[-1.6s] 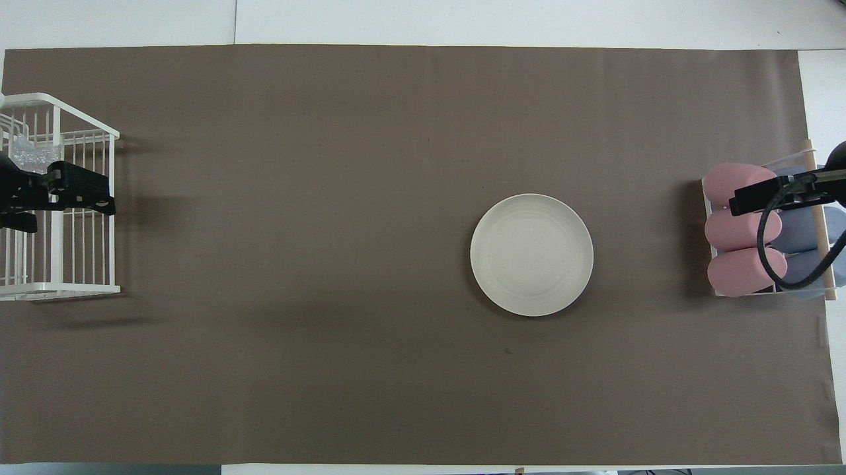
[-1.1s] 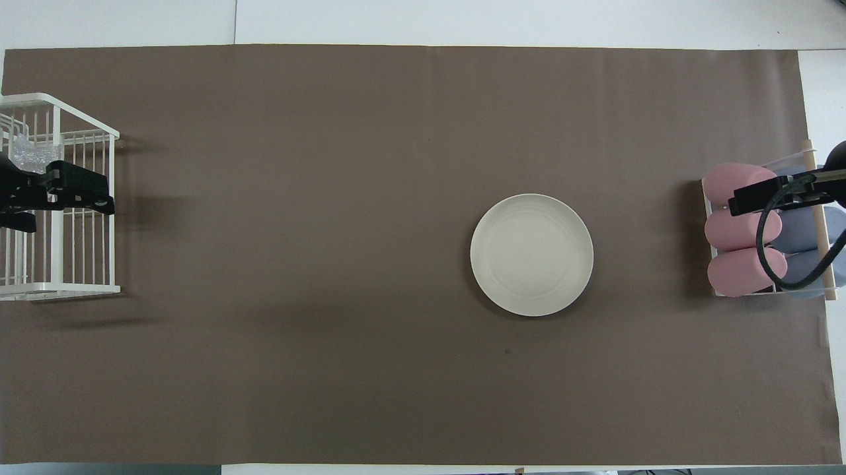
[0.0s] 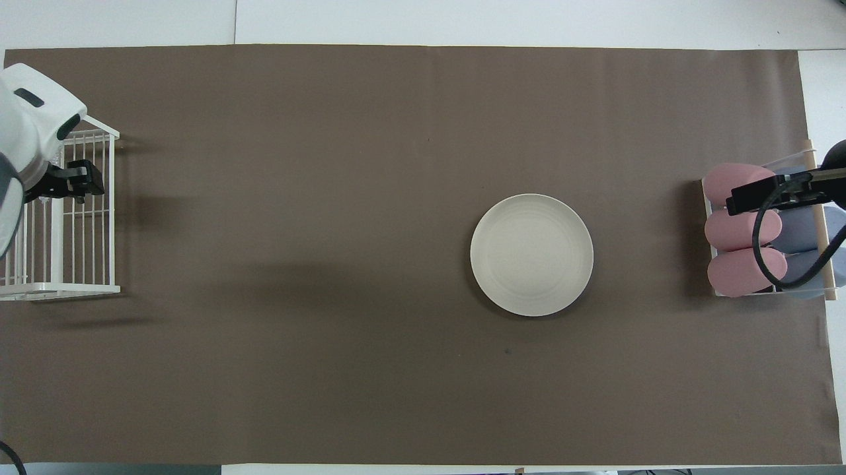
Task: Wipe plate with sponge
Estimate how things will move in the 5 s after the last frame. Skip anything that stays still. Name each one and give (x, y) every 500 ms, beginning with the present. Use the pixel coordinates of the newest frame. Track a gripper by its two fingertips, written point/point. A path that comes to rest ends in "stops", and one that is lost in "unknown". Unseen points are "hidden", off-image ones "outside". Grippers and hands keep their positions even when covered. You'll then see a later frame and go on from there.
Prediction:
silver mesh sponge: hidden hidden hidden hidden hidden hidden (37, 189) (119, 204) (193, 210) (275, 235) hidden
robot's left gripper: (73, 196)/outside (80, 171)/(4, 166) (84, 164)/(15, 158) (76, 165)/(10, 160) (46, 165)/(37, 164) (37, 159)/(33, 159) (30, 168)/(25, 168) (112, 193)/(108, 195) (175, 189)/(173, 192) (273, 233)/(272, 235) (319, 254)/(319, 256)
robot's right gripper: (805, 196)/(733, 205) (806, 196)/(735, 205) (805, 202)/(732, 200) (778, 223)/(709, 193) (695, 244)/(647, 189) (608, 274)/(582, 206) (583, 268)/(560, 200) (560, 265)/(537, 198) (498, 262)/(493, 192) (414, 282)/(415, 212) (381, 311)/(375, 240)

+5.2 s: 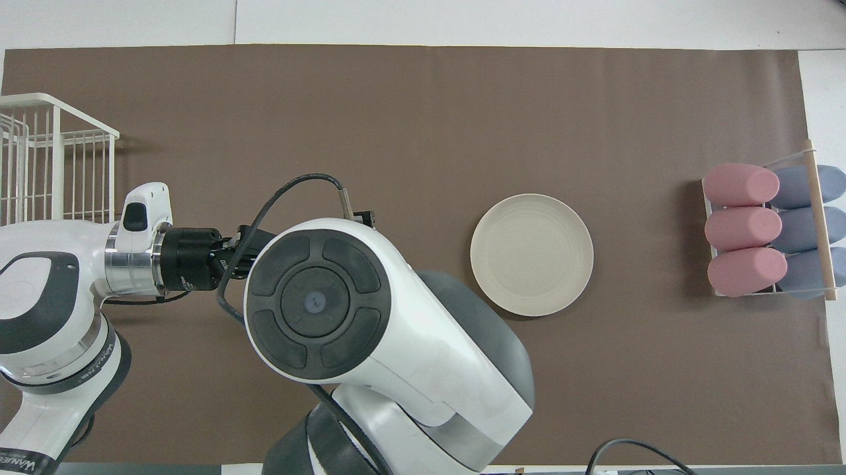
silver mesh sponge: hidden hidden hidden hidden hidden hidden (422, 254) (506, 251) (532, 269) (530, 269) (526, 271)
robot's left gripper: (322, 257)/(323, 258) (328, 258)/(328, 260) (328, 259)/(328, 260) (332, 261)/(332, 262) (332, 262)/(332, 263) (327, 255)/(328, 274) (268, 256)/(244, 284) (178, 251)/(124, 271) (112, 229)/(40, 245) (123, 212)/(52, 226) (118, 208)/(46, 224)
robot's right gripper: (377, 313)/(370, 243) (368, 297)/(358, 230) (372, 298)/(359, 233) (367, 278)/(360, 244) (358, 271)/(357, 262) (361, 270)/(360, 263) (435, 244)/(432, 238) (532, 231)/(527, 227) (534, 252)/(530, 250) (535, 250)/(530, 247) (522, 260)/(518, 257)

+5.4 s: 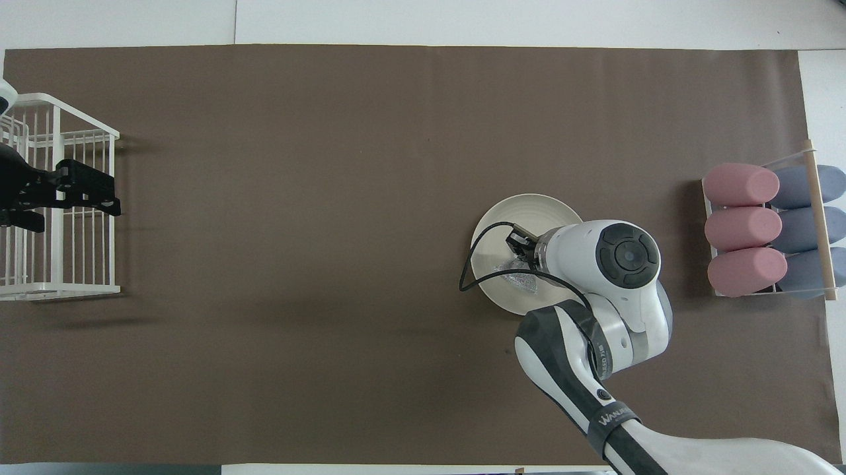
silver mesh sponge: (522, 273) (545, 265) (524, 269) (507, 274) (514, 270) (518, 269) (522, 269) (532, 261) (480, 255) (459, 253) (427, 266)
robot's left gripper: (111, 208)/(40, 224) (111, 208)/(39, 224) (111, 208)/(39, 224) (111, 208)/(39, 224) (111, 208)/(39, 224) (111, 208)/(39, 224) (111, 208)/(40, 224) (111, 208)/(40, 224) (114, 217)/(41, 233) (139, 224)/(84, 249) (211, 233)/(191, 264)
robot's right gripper: (526, 258)/(522, 255) (556, 242)/(552, 239) (527, 254)/(523, 251) (515, 259)/(511, 256) (553, 243)/(549, 240) (508, 262)/(505, 259) (532, 250)/(528, 248) (544, 241)/(540, 239) (497, 243)/(494, 238) (479, 242)/(476, 236) (445, 259)/(443, 252)

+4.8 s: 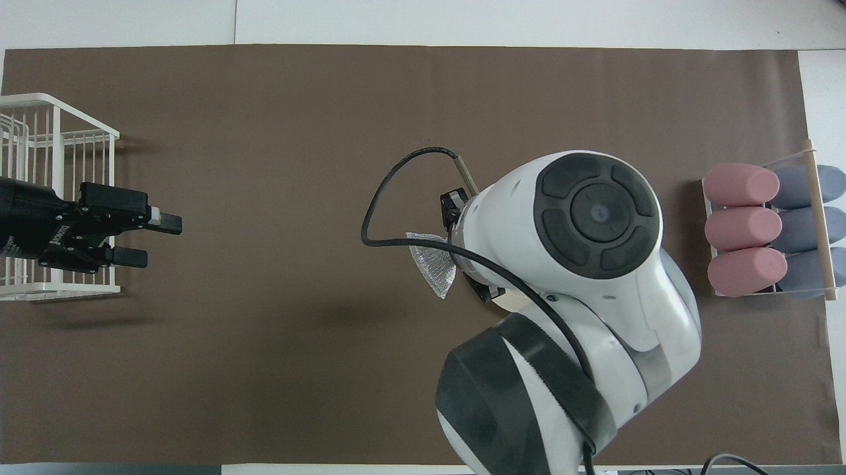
silver mesh sponge: (438, 263) (413, 270) (408, 268) (408, 268) (408, 268) (408, 269) (408, 269) (394, 257) (327, 263) (251, 274) (158, 270)
robot's left gripper: (177, 226)/(145, 258) (257, 239)/(250, 268) (353, 255)/(343, 273) (398, 266)/(382, 281) (408, 270)/(404, 273) (409, 271)/(408, 272) (408, 270)/(407, 271) (385, 264)/(384, 265) (319, 271)/(317, 272) (240, 280)/(237, 280) (147, 273)/(143, 273)
robot's right gripper: (458, 251)/(456, 244) (435, 262)/(433, 255) (429, 262)/(427, 256) (429, 262)/(427, 256) (430, 262)/(428, 255) (430, 261)/(429, 254) (436, 273)/(422, 220) (506, 234)/(473, 180) (622, 200)/(564, 168) (732, 201)/(663, 191) (764, 206)/(694, 207)

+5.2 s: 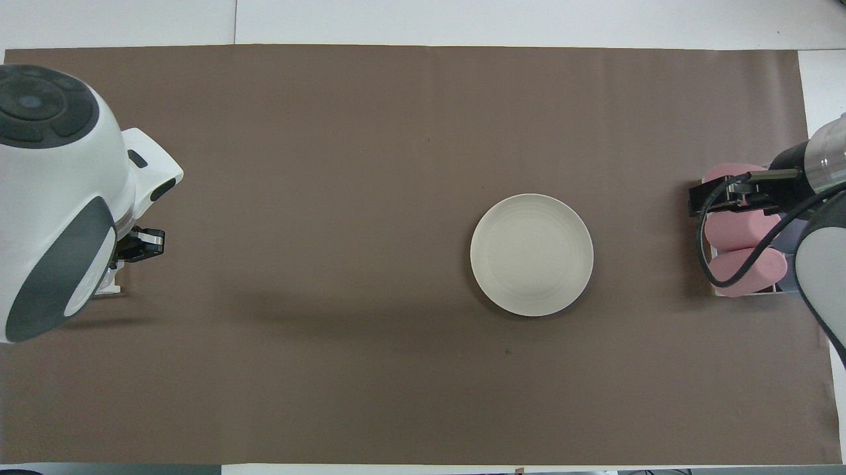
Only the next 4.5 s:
silver mesh sponge: (115, 268) hidden hidden hidden hidden hidden (44, 193) hidden (28, 186) (19, 165)
robot's left gripper: (109, 262)/(105, 262) (66, 210)/(62, 209) (45, 185)/(42, 183) (38, 182)/(34, 181) (44, 189)/(41, 187) (69, 194)/(22, 178) (98, 198)/(30, 184) (105, 189)/(25, 190) (67, 182)/outside (99, 210)/(27, 234)
robot's right gripper: (764, 205)/(694, 207) (783, 202)/(712, 205) (803, 200)/(732, 202) (828, 188)/(753, 190) stops

